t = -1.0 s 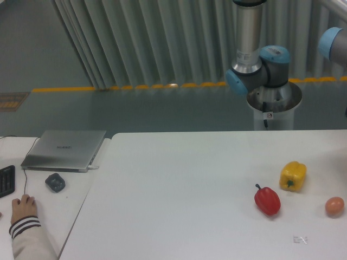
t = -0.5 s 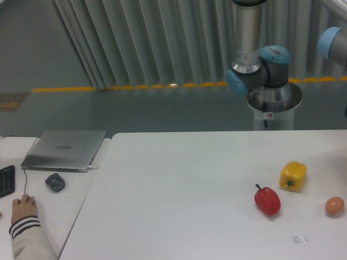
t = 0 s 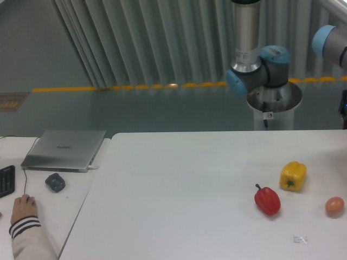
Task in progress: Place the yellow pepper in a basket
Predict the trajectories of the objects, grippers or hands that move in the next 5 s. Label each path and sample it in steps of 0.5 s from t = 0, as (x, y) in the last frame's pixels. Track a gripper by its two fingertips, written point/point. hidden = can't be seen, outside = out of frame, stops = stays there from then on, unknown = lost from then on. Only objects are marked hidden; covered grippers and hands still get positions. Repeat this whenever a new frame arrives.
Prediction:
yellow bell pepper: (293, 176) (293, 176) (293, 176) (293, 176) (293, 176) (293, 176) (293, 177) (295, 175) (321, 156) (346, 141) hidden
gripper: outside/(346, 128) outside/(332, 133) (321, 153)/(300, 137) (313, 162)/(287, 149) (316, 167)/(287, 159) (310, 171)/(282, 163) (307, 179)/(279, 170) (301, 178)/(291, 175) (322, 159)/(312, 156) outside outside

